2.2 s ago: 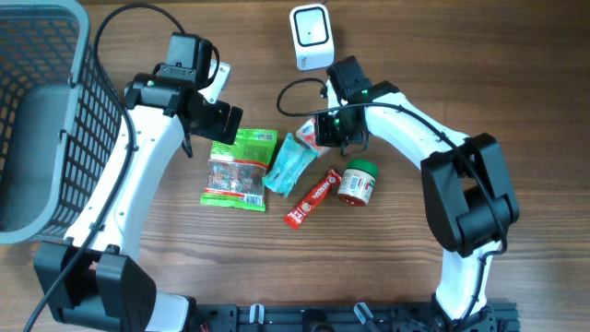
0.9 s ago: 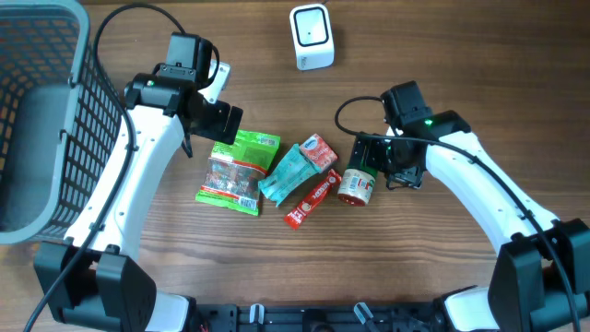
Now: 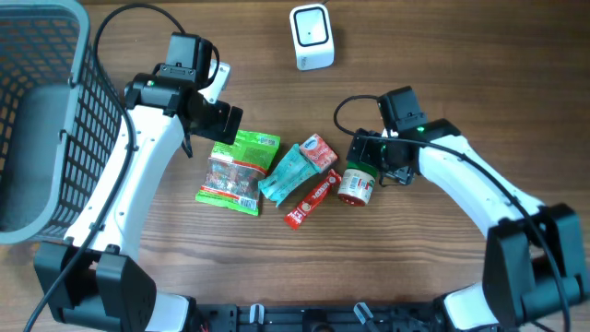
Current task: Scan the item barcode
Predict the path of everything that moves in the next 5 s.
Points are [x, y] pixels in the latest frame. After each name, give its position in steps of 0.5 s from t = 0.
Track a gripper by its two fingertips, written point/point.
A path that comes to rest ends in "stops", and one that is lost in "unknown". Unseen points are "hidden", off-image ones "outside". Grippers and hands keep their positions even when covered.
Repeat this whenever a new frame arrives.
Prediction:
small jar with green lid: [358, 182] [358, 184] [357, 182] [360, 178] [372, 167] [373, 162] [373, 162] [373, 161] stops
robot's right gripper: [350, 155]/[385, 171] [350, 161]/[381, 176] [350, 161]/[374, 172] [349, 161]/[374, 169] [371, 142]/[399, 147] [369, 139]/[399, 138] [365, 130]/[395, 130] [357, 137]/[400, 137] [354, 141]/[399, 145] [355, 145]/[393, 159] [362, 149]/[387, 157]

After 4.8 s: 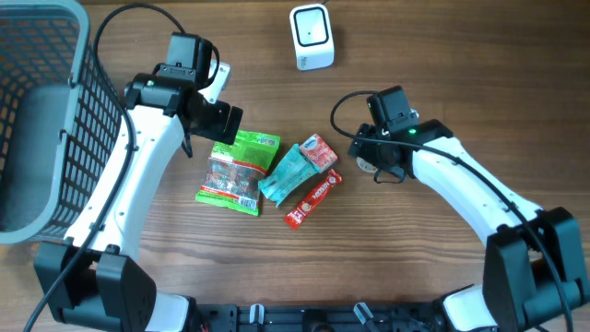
small jar with green lid: [371, 159] [372, 155] [372, 160] [374, 160] [374, 160] [373, 160] [372, 160] [372, 160] [371, 160] [366, 140] [354, 88]
robot's right gripper: [358, 147]/[388, 161] [362, 159]/[391, 155] [361, 150]/[390, 149] [359, 152]/[392, 142] [358, 134]/[405, 130] [355, 153]/[397, 154] [354, 155]/[391, 156] [357, 156]/[388, 156] [358, 157]/[387, 157] [355, 158]/[385, 157] [360, 142]/[387, 141]

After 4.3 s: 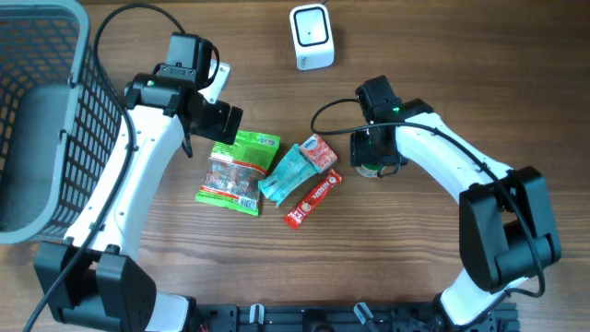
small jar with green lid: [371, 160] [359, 109] [347, 57] [336, 6] [315, 11] [317, 15] [377, 28] [436, 124] [448, 148] stops
robot's right gripper: [358, 158]/[385, 157] [360, 162]/[385, 161] [351, 114]/[379, 112] [319, 12]/[347, 6] [303, 10]/[328, 5] [305, 12]/[330, 8] [364, 16]/[391, 17] [429, 137]/[454, 146] [435, 125]/[478, 139] [387, 115]/[424, 128] [329, 140]/[358, 144]

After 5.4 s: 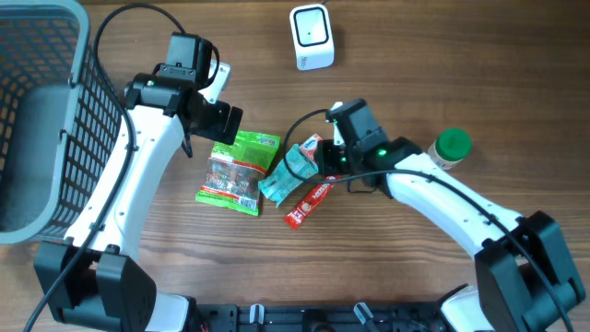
small pink tissue pack: [318, 152] hidden hidden [317, 153] [317, 153] hidden hidden [358, 137] [353, 142] [346, 150] [342, 155]
teal packet: [289, 174] [282, 181] [277, 187] stops
robot's right gripper: [315, 155]/[333, 153] [297, 159]/[308, 157] [273, 159]/[286, 154] [322, 141]/[339, 138] [308, 156]/[320, 152] [306, 160]/[319, 154] [313, 159]/[322, 154] [334, 138]/[335, 138] [341, 154]/[342, 154] [347, 149]/[358, 152] [364, 135]/[376, 137]

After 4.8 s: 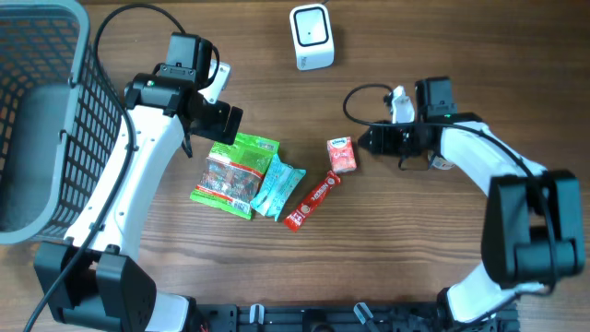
small pink tissue pack: [342, 155] [341, 156] [340, 156] [343, 152] [349, 144] [363, 136] [374, 155] [377, 160] [377, 160] [374, 149] [383, 142]
robot's right gripper: [360, 141]/[374, 143] [351, 144]/[362, 145] [341, 153]/[351, 154] [346, 158]/[347, 158] [359, 144]/[359, 145] [373, 136]/[373, 136] [389, 156]/[389, 156] [389, 158]/[389, 158] [390, 158]/[389, 157] [386, 148]/[386, 147] [391, 142]/[392, 142]

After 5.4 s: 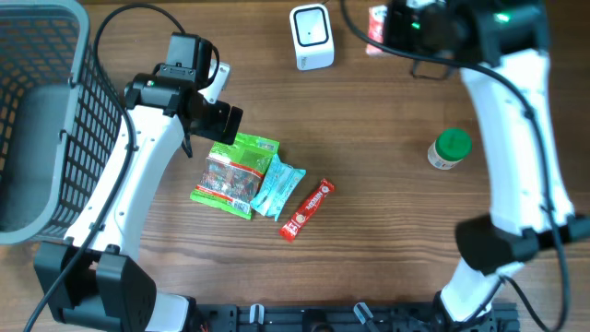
small pink tissue pack: [379, 30] hidden hidden hidden [405, 158] hidden [410, 171] stops
red stick sachet: [307, 210] [307, 210] [307, 210] [307, 210] [307, 210] [307, 210] [311, 212] [325, 202] [338, 186] [341, 183] [356, 168]
robot's right gripper: [389, 27]/[390, 27] [326, 28]/[326, 28] [328, 36]/[329, 36] [399, 83]/[400, 82] [390, 159]/[414, 158] [324, 160]/[351, 160] [305, 192]/[327, 199] [338, 165]/[352, 169] [342, 161]/[356, 165] [334, 174]/[346, 178] [360, 173]/[361, 173]

